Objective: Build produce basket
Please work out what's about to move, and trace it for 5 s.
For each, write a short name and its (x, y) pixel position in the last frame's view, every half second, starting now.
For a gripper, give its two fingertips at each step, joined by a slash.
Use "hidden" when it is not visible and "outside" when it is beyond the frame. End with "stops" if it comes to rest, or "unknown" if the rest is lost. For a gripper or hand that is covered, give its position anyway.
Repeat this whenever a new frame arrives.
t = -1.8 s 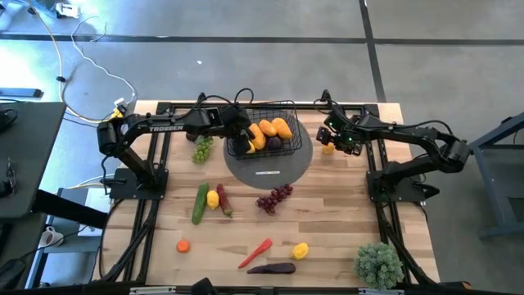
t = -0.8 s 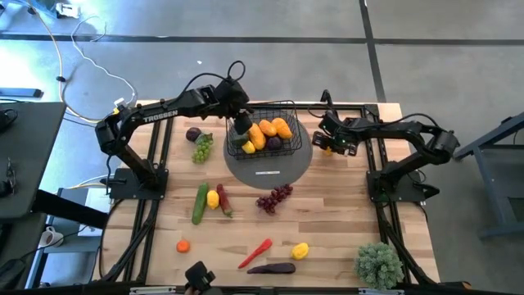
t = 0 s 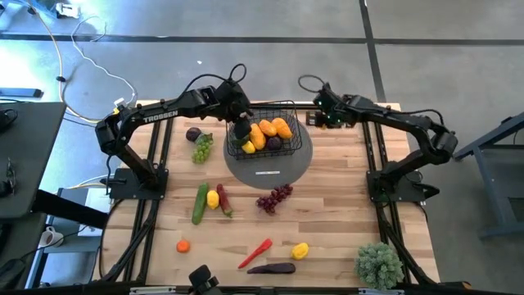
yellow lemon: (320, 122) (299, 98) (277, 102) (263, 120) (261, 131) (261, 140) (261, 147) stops
robot's left gripper: (244, 112)/(249, 121) (239, 115)/(244, 125) (234, 110)/(239, 120) (222, 118)/(227, 128) (218, 128)/(224, 137) (218, 141)/(223, 151) (219, 147)/(223, 157) (211, 146)/(215, 157) (194, 148)/(201, 159) (192, 138)/(202, 146) (183, 124)/(194, 129)
robot's right gripper: (317, 123)/(325, 123) (292, 104)/(299, 102) (270, 108)/(276, 104) (256, 127)/(261, 123) (254, 136)/(259, 133) (253, 139)/(258, 137) (251, 140)/(259, 137) (252, 135)/(259, 131) (255, 134)/(263, 129) (257, 139)/(265, 134) (258, 138)/(265, 132)

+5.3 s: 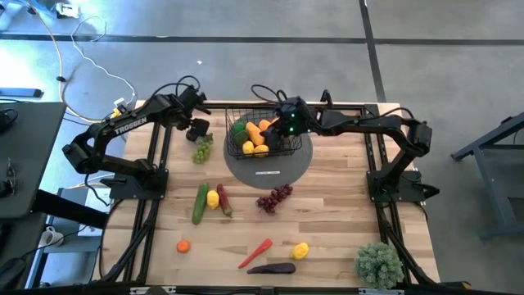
robot's right gripper: (260, 133)/(267, 128) (265, 125)/(271, 120) (272, 125)/(278, 119) stops

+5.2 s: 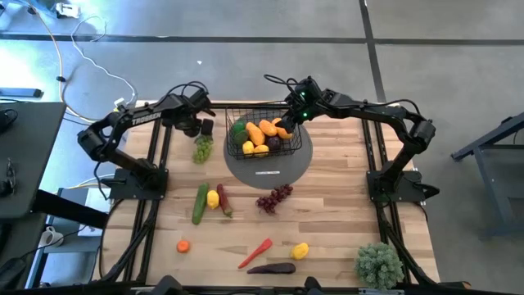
dark purple plum: (191, 131) (186, 138) (174, 151) (176, 152) (178, 154) (178, 155) hidden hidden hidden (178, 153) (178, 153)
robot's left gripper: (188, 128)/(193, 129) (191, 129)/(192, 130) (192, 134)/(196, 134) (195, 139)/(202, 141) (199, 142)/(205, 145) (185, 157)/(190, 162) (173, 155)/(178, 160) (173, 146)/(179, 151) (177, 142)/(182, 148) (176, 137)/(181, 144) (169, 143)/(178, 156)
robot's right gripper: (275, 125)/(281, 119) (275, 125)/(281, 119) (275, 125)/(281, 119) (274, 128)/(279, 122) (268, 142)/(273, 136) (266, 148)/(271, 142) stops

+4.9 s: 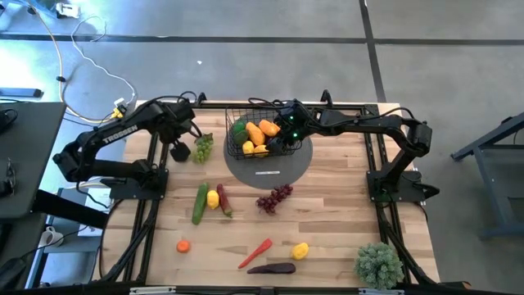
dark purple plum: (178, 152) (178, 153) (179, 154) (180, 154) (180, 154) (181, 154) hidden hidden (219, 130) (223, 117) (230, 111)
robot's left gripper: (170, 138)/(178, 150) (169, 143)/(179, 158) (173, 145)/(183, 159) (174, 148)/(183, 163) (178, 150)/(185, 161) (179, 150)/(185, 158) (184, 146)/(191, 154) (190, 146)/(197, 152) (213, 134)/(219, 139) (222, 112)/(228, 118) (229, 106)/(236, 113)
robot's right gripper: (265, 148)/(271, 142) (266, 148)/(271, 142) (266, 148)/(271, 142) (266, 148)/(271, 142) (266, 148)/(271, 142) (266, 148)/(271, 142) (266, 148)/(271, 142) (265, 146)/(271, 140) (265, 136)/(273, 131) (255, 124)/(261, 118) (256, 113)/(262, 108)

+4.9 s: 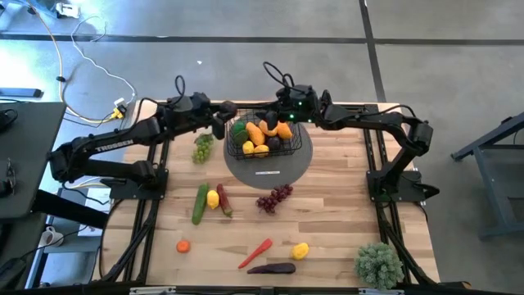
dark purple plum: (228, 110) (239, 116) (242, 118) (240, 120) stops
robot's left gripper: (226, 106)/(233, 112) (237, 112)/(244, 119) (239, 115)/(247, 122) (235, 111)/(245, 120) (236, 101)/(247, 110) (227, 103)/(237, 115) (208, 117)/(218, 130) (206, 132)/(212, 147) (203, 141)/(208, 156) (203, 151)/(210, 164) (201, 160)/(210, 172)
robot's right gripper: (255, 114)/(262, 108) (256, 115)/(263, 109) (257, 116)/(263, 110) (259, 119)/(265, 113) (259, 119)/(265, 113) (258, 120)/(264, 114) (255, 122)/(261, 118) (244, 157)/(249, 151) (256, 207)/(261, 197) (272, 228)/(275, 217) (286, 245)/(284, 230)

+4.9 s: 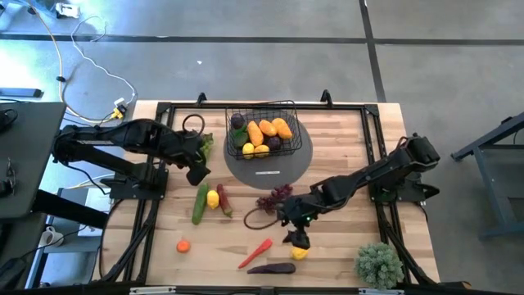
yellow lemon: (300, 251) (300, 251) (300, 251) hidden hidden hidden hidden (277, 200) (273, 173) (269, 147) (266, 125)
robot's left gripper: (202, 159)/(210, 171) (201, 163)/(210, 174) (200, 161)/(213, 170) (201, 161)/(214, 171) (201, 161)/(214, 171) (201, 163)/(213, 174) (202, 162)/(213, 175) (203, 166)/(213, 178) (202, 168)/(216, 176) (202, 178)/(218, 181) (204, 188)/(221, 190)
robot's right gripper: (284, 242)/(282, 227) (305, 262)/(295, 246) (307, 262)/(296, 247) (306, 257)/(297, 242) (305, 255)/(300, 248) (305, 252)/(303, 247) (299, 235)/(299, 230) (278, 203)/(279, 198) (264, 157)/(265, 152) (260, 135)/(262, 131) (261, 140)/(262, 135)

